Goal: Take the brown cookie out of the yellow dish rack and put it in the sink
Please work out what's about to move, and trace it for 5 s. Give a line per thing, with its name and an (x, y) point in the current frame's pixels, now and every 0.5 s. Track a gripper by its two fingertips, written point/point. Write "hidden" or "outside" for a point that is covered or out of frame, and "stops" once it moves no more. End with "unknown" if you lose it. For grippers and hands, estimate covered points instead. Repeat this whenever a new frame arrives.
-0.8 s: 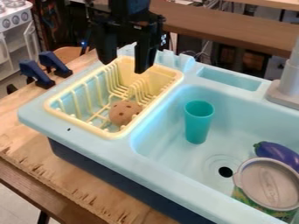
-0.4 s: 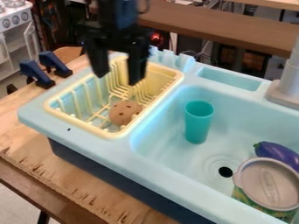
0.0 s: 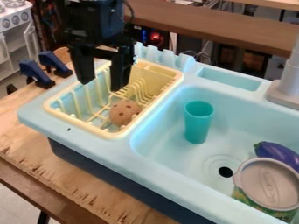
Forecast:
brown toy cookie: (126, 113) (126, 113) (126, 113) (126, 111) (130, 98) (141, 67) (155, 71) (173, 128) (168, 148) (160, 154) (159, 155)
black robot gripper: (87, 82)/(116, 90) (97, 97)/(123, 105) (106, 108)/(131, 114) (105, 117)/(125, 122) (108, 111)/(124, 115) (116, 79)/(131, 86) (128, 82)/(142, 90) (145, 136)/(159, 146) (147, 146)/(172, 166) (148, 134)/(179, 156) (142, 95)/(176, 111)

